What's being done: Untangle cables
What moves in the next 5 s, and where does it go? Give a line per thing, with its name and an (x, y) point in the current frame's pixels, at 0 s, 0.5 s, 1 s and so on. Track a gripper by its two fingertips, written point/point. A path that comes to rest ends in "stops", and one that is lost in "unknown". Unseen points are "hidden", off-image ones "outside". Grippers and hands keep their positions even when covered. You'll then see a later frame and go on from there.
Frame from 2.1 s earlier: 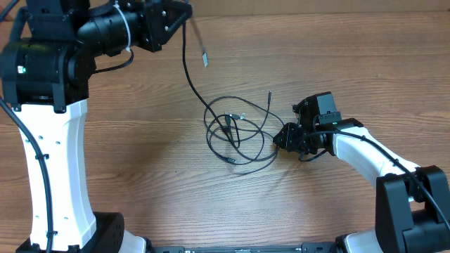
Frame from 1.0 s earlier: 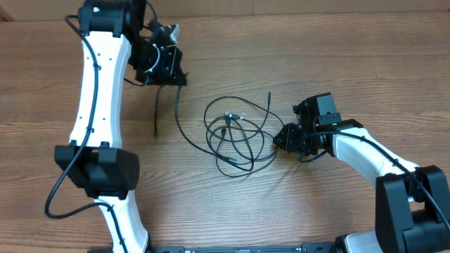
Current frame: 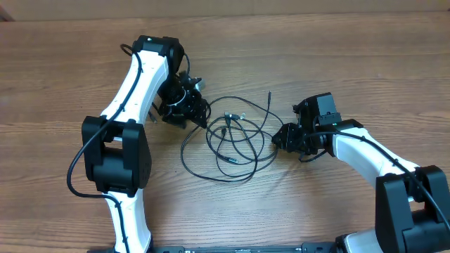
robot's left gripper: (187, 127)/(206, 126) (201, 124)/(226, 123) (221, 106)/(249, 110) (222, 104)/(249, 109) (222, 104)/(250, 109) (226, 97)/(252, 101) (256, 114)/(257, 114) (250, 129)/(250, 129) (241, 125)/(241, 125) (243, 133)/(243, 133) (241, 130)/(241, 130)
robot's right gripper: (274, 141)/(286, 143) (268, 135)/(294, 142) (270, 134)/(296, 141) (270, 134)/(297, 141) (270, 134)/(296, 141) (274, 135)/(300, 146) stops

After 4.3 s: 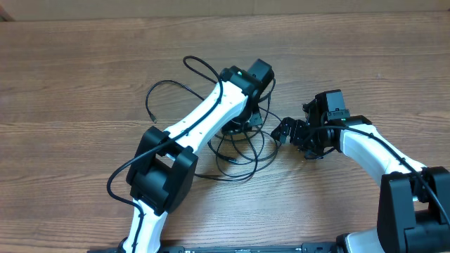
robot's left gripper: (241, 130)/(241, 130) (243, 132)/(243, 132) (225, 139)/(255, 128) (250, 136)/(250, 136) (253, 135)/(253, 135) (247, 132)/(251, 130) (220, 128)/(234, 122) (217, 129)/(229, 128) (204, 133)/(229, 132) (207, 127)/(228, 127) (208, 126)/(219, 126)

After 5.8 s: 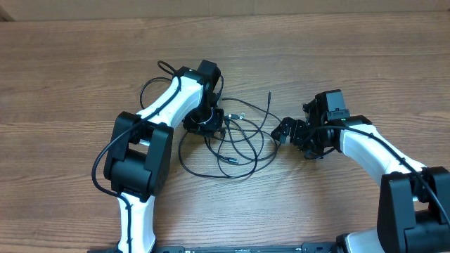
thin black cable: (240, 144) (240, 144) (242, 143) (242, 143) (243, 142) (243, 142) (243, 142) (240, 129) (233, 98) (232, 75) (186, 48)
black cable with grey USB plugs: (238, 131) (238, 131) (240, 130) (240, 129) (241, 127) (241, 126) (242, 125) (243, 124) stops
robot's left gripper: (210, 136)/(213, 136) (208, 140)/(217, 141) (213, 139)/(220, 141) (213, 133)/(220, 134) (213, 132)/(221, 133) (214, 129)/(221, 130) (219, 128)/(219, 128) (219, 129)/(219, 129) (227, 70)/(227, 70) (201, 49)/(202, 49) (156, 5)/(156, 5)

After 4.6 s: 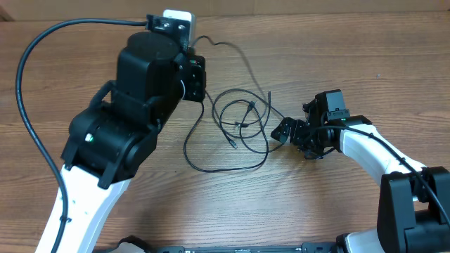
thin black cable: (232, 76) (174, 41) (94, 68) (66, 106) (72, 113) (73, 110) (73, 108) (70, 107) (62, 104) (57, 103) (57, 103)
robot's left gripper: (191, 53)/(191, 53) outside (25, 26)/(25, 26) (41, 101)/(41, 100) (58, 126)/(77, 111) (67, 118)/(90, 94) (95, 95)/(96, 95) (123, 121)/(124, 121) (101, 111)/(105, 109) (94, 107)/(97, 105) (92, 108)/(98, 103)

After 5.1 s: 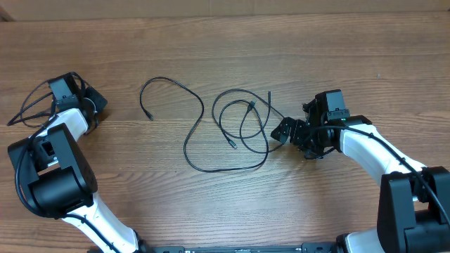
robot's left gripper: (92, 108)/(99, 102) (97, 113)/(117, 99) (135, 106)/(160, 96) (179, 116)/(205, 111) (203, 119)/(219, 115) (228, 114)/(228, 114) (225, 112)/(225, 112) (204, 104)/(204, 104) (183, 101)/(184, 101) (184, 102)/(187, 101) (183, 102)/(188, 101)
robot's right gripper: (273, 136)/(298, 146) (273, 136)/(298, 146) (273, 136)/(298, 146) (273, 136)/(298, 146) (273, 136)/(298, 146) (273, 136)/(298, 146) (273, 127)/(290, 134) (268, 115)/(270, 116) (240, 120)/(246, 120) (224, 114)/(232, 114) (220, 118)/(232, 117)

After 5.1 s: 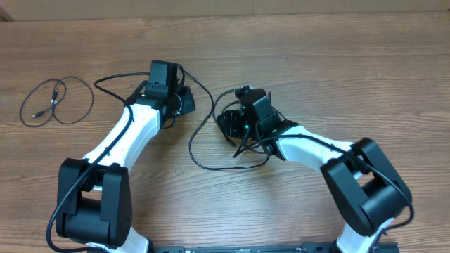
robot's right gripper: (219, 120)/(231, 119) (225, 122)/(225, 122) (231, 120)/(241, 120) (242, 120)/(250, 122) (233, 124)/(238, 125) (225, 121)/(242, 123) (235, 131)/(236, 131) (229, 108)/(229, 108) (234, 105)/(234, 105) (249, 109)/(265, 114) (245, 114)/(271, 122)

